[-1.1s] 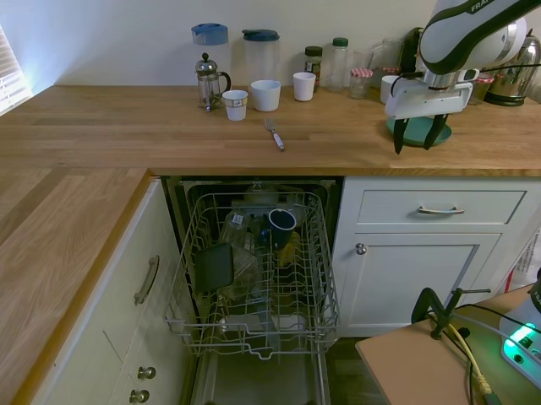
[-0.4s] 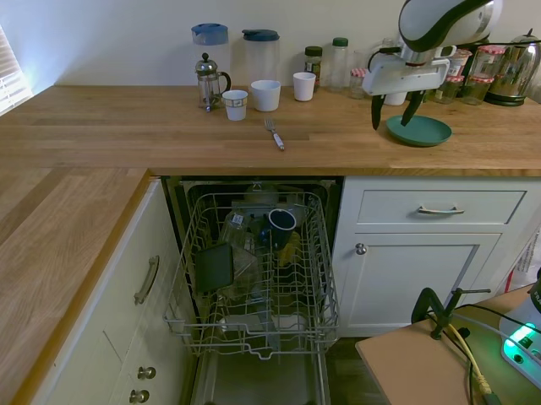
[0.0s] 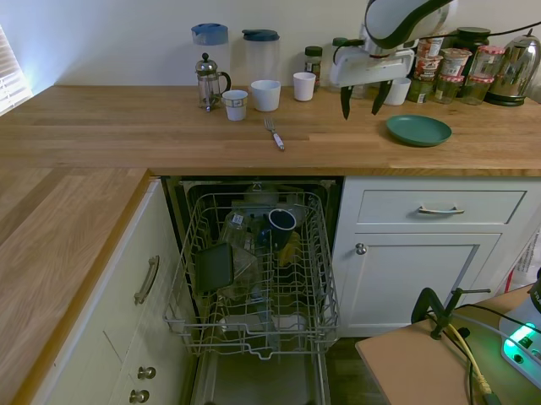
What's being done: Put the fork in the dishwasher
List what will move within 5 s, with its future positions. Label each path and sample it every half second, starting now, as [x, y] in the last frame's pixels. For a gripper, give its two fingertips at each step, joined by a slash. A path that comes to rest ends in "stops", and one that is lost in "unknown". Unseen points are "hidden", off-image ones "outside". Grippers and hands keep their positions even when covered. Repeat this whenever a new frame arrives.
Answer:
fork with white handle: [275, 135] [275, 135] [275, 135] [275, 135] [275, 135] [276, 135] [278, 135] [286, 130] [298, 112] [312, 136] [310, 175]
robot gripper: [346, 119]/[374, 115] [293, 121]/[320, 117] [268, 131]/[295, 128] [261, 138]/[287, 135] [262, 137]/[287, 134] [268, 136]/[284, 134] [275, 135]/[280, 135] [284, 130]/[287, 129] [294, 111]/[298, 110] [308, 133]/[312, 133] [305, 171]/[309, 170]

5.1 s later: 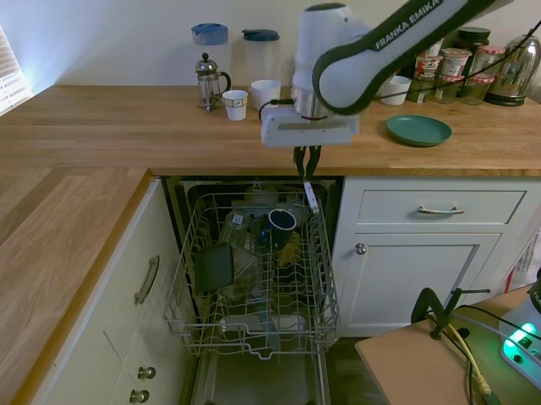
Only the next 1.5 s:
fork with white handle: [309, 186] [298, 267] [294, 293] [285, 302]
robot gripper: [303, 181]/[308, 181] [295, 260]/[299, 259] [291, 286]/[296, 285] [281, 282]/[293, 281]

